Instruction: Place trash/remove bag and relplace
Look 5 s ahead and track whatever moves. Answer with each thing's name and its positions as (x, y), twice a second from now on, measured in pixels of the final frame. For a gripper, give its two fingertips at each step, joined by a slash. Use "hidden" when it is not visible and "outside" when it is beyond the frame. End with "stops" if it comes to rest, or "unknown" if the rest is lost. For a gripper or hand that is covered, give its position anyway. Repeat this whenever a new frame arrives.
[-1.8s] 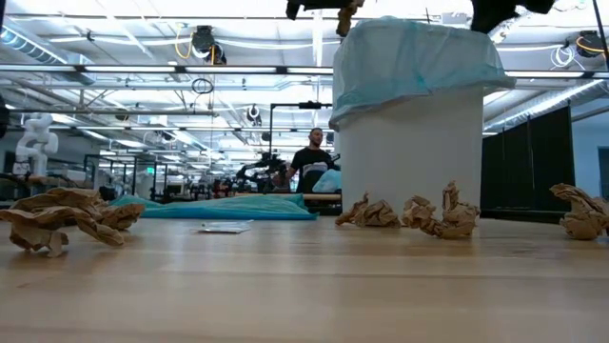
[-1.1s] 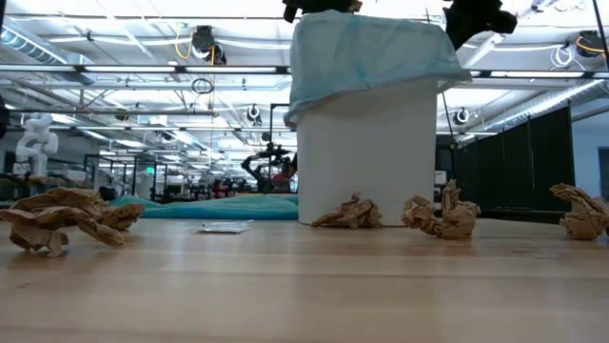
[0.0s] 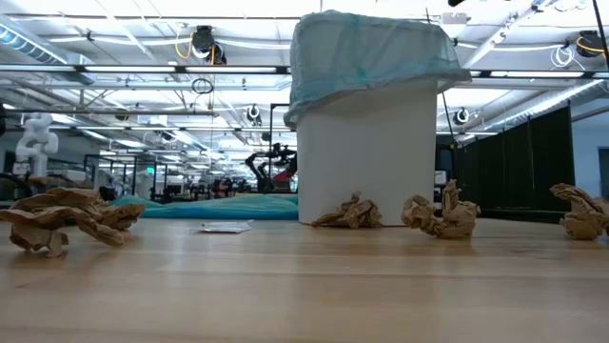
crumpled brown paper: (584, 212) (584, 212) (584, 212) (566, 187) (548, 162) hidden hidden hidden hidden hidden hidden
robot's left gripper: outside outside outside outside outside (236, 19)/(236, 19) (208, 45)/(208, 45) (163, 72)/(162, 71) (54, 163)/(53, 163) (38, 219)/(36, 220) (77, 218)/(77, 218)
robot's right gripper: (452, 4)/(452, 4) (531, 28)/(531, 28) (595, 140)/(592, 142) (575, 199)/(580, 197) (579, 175)/(579, 176) outside (378, 10)/(378, 11) (362, 11)/(369, 20) (361, 2)/(369, 15) outside/(364, 8) outside/(364, 8)

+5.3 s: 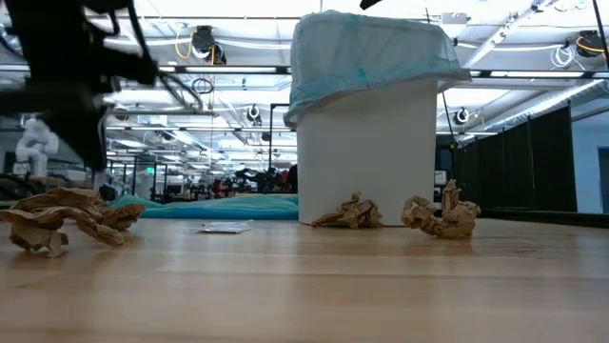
crumpled brown paper: (442, 214) (442, 214) (442, 214) (442, 214) (442, 214) (442, 214) (442, 214) (442, 214) (442, 214) (442, 214) (438, 200)
small brown cardboard scrap: hidden hidden hidden hidden (143, 156) (200, 57) hidden hidden hidden hidden hidden
robot's left gripper: (103, 170)/(103, 170) (93, 173)/(88, 179) (86, 219)/(79, 234) (100, 221)/(100, 222) (142, 139)/(142, 139) outside outside outside outside outside (236, 13)/(236, 13)
robot's right gripper: outside/(364, 8) outside/(364, 8) outside/(364, 8) outside/(364, 3) outside/(363, 3) outside/(364, 2) outside outside outside (437, 15)/(437, 15) (468, 154)/(469, 157)

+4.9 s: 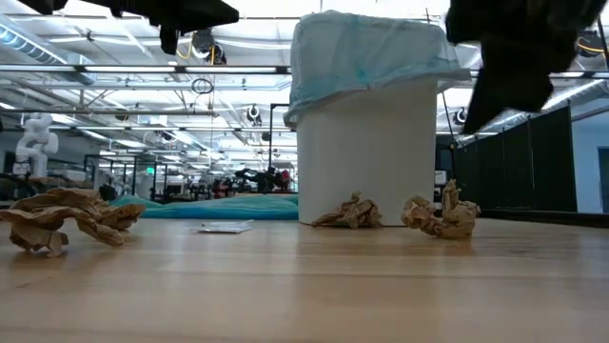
crumpled brown paper: (442, 214) (420, 144) (398, 74) (376, 16) (354, 10) hidden hidden hidden hidden hidden hidden
robot's left gripper: (236, 11)/(236, 11) (240, 22)/(240, 22) (246, 34)/(246, 34) (246, 29)/(246, 29) (248, 18)/(248, 18) (206, 57)/(200, 49) (139, 163)/(128, 163) (112, 236)/(99, 244) (224, 83)/(224, 83) outside (331, 27)/(333, 25)
robot's right gripper: (466, 135)/(466, 137) (436, 172)/(445, 181) (451, 218)/(452, 219) outside (352, 22)/(356, 24) (342, 17)/(356, 26) outside outside outside outside outside

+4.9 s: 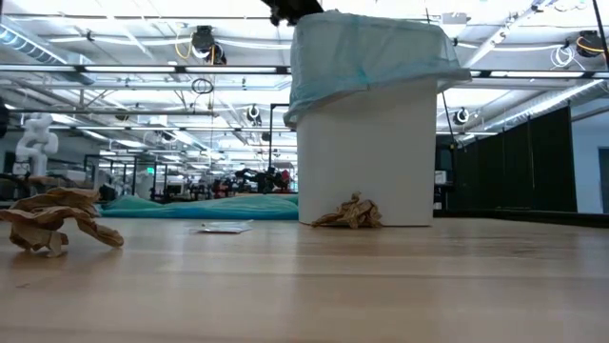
large crumpled brown paper: (57, 220) (57, 220) (57, 220) (57, 220) (57, 220) (57, 220) (53, 221) (49, 222) (47, 221) (47, 221) (29, 217)
robot's left gripper: (327, 25)/(329, 24) outside (239, 10)/(239, 10) (193, 56)/(193, 56) (68, 81)/(68, 81) outside outside outside outside outside outside

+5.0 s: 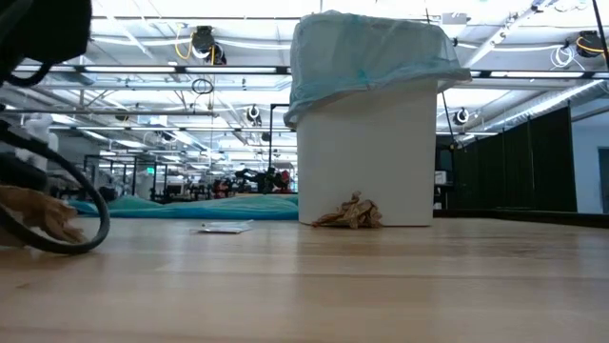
robot's left gripper: outside outside outside (108, 108)/(108, 108) outside outside outside outside outside outside (37, 115)/(37, 115)

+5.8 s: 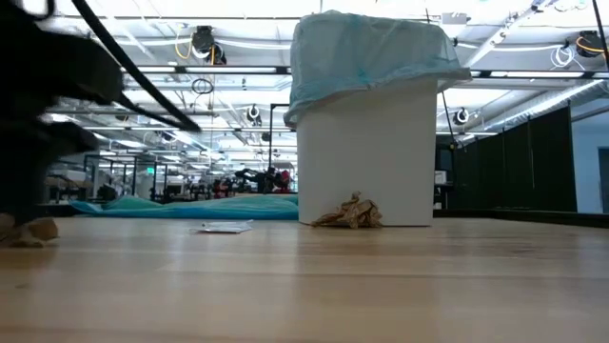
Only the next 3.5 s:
large crumpled brown paper: (17, 225) (125, 121) (190, 59) hidden hidden hidden hidden hidden
robot's left gripper: (21, 240)/outside (55, 235)/(52, 236) outside outside (342, 7)/outside outside outside outside

